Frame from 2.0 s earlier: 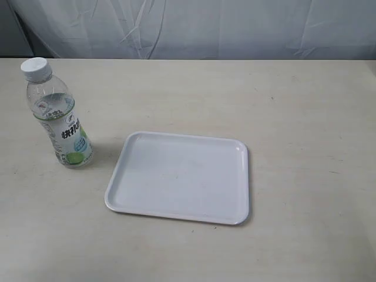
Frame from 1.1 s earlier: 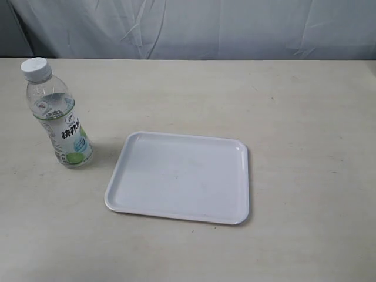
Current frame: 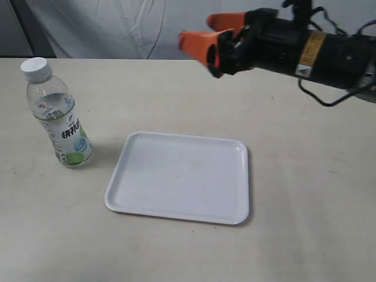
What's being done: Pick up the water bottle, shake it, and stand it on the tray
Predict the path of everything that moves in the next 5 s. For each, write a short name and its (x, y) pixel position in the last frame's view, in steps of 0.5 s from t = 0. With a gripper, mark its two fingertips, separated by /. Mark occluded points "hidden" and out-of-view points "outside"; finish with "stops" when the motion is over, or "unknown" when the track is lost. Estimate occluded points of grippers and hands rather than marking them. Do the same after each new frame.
clear water bottle with white cap: (59, 116) (59, 116) (59, 116) (59, 116) (59, 116) (59, 116) (59, 116) (71, 111) (130, 89) (182, 68) (210, 58)
robot's right gripper: (179, 39)/(210, 20) (80, 77)/(114, 37) (34, 93)/(71, 54) (14, 100)/(52, 61) (27, 118)/(63, 83) (20, 129)/(57, 94) (21, 125)/(59, 92) (30, 116)/(60, 94) (56, 30)/(90, 17) (156, 100)/(184, 83) outside

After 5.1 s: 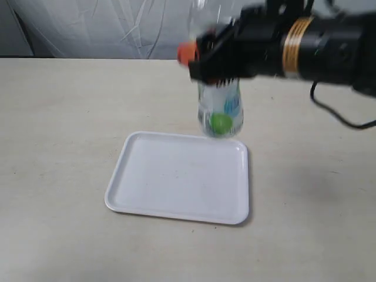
clear water bottle with white cap: (216, 56) (213, 0) (205, 27) (190, 39) (169, 97) (180, 98) (195, 95) (199, 89) (196, 102) (189, 121) (183, 135)
robot's right gripper: (179, 48)/(216, 34) outside (169, 104)/(199, 87) (165, 55)/(200, 37) (134, 109)/(164, 88) (110, 111)/(145, 89) (121, 93)/(158, 79) (173, 88)/(208, 78) (154, 85)/(189, 69) (157, 127)/(186, 109) (152, 140)/(180, 119)

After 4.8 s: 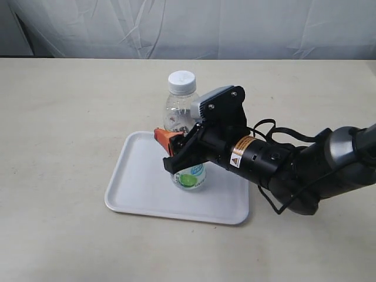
clear water bottle with white cap: (184, 133) (180, 138) stops
robot's right gripper: (157, 133)/(187, 115) (145, 139)/(186, 110) (142, 124)/(186, 96) (144, 84)/(195, 59) (186, 35)/(235, 22) (269, 7)/(272, 6) (303, 39)/(306, 39) (343, 12)/(346, 12) outside outside outside

